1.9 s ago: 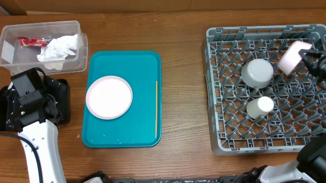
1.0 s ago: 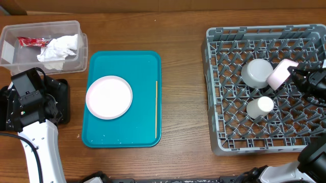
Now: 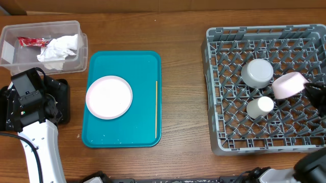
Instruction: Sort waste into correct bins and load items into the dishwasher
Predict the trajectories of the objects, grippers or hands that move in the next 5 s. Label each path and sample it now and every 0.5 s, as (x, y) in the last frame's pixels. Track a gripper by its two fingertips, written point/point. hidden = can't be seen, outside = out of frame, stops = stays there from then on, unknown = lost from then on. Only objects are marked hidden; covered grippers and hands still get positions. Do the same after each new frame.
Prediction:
pink bowl: (290, 85) (290, 92) (290, 98) stops
wooden chopstick: (156, 109) (156, 109) (156, 109) (156, 109) (156, 109) (156, 109) (155, 109) (151, 109) hidden (227, 55) hidden
robot's right gripper: (306, 85)/(306, 87) outside (223, 61)/(243, 68) (147, 97)/(170, 93) (145, 108)/(159, 106) (145, 109)/(159, 107) (145, 109)/(157, 106) (151, 108)/(151, 108) (173, 67)/(173, 67) (225, 54)/(225, 54) (216, 62)/(232, 63)

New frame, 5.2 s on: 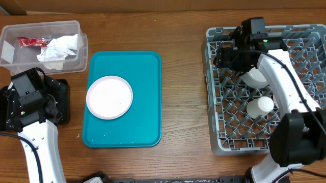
pink plate: (109, 98) (109, 98) (109, 98) (118, 99) (150, 80) (204, 41) (223, 44) (229, 49) (224, 50) (223, 48) (223, 47)
robot's right gripper: (213, 62)/(229, 64) (146, 68)/(163, 68) (124, 106)/(138, 107) (133, 107)/(137, 108) (161, 95)/(161, 95) (252, 51)/(252, 51) (263, 53)/(263, 53) (248, 57)/(248, 57) (232, 45)/(252, 52) (242, 86)/(263, 94) (229, 115)/(249, 131)

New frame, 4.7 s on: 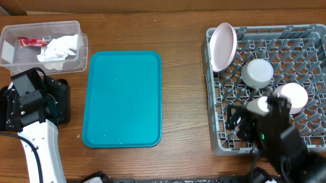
robot's left gripper: (39, 111)/(53, 86) (39, 111)/(53, 86) (39, 111)/(53, 86) (39, 111)/(53, 86) (39, 111)/(53, 86) (39, 111)/(53, 86) (39, 111)/(53, 86) (39, 111)/(53, 86) (40, 122)/(55, 96) (59, 108)/(76, 87) (81, 111)/(102, 101)
robot's right gripper: (230, 106)/(256, 115) (231, 117)/(252, 134) (225, 101)/(248, 108) (229, 102)/(251, 99) (233, 104)/(257, 102) (239, 102)/(266, 102) stops

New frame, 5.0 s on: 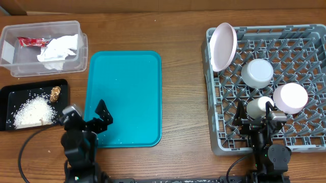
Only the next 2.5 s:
robot's left gripper: (81, 111)/(102, 101) (89, 110)/(113, 107) (85, 109)/(111, 106) stops

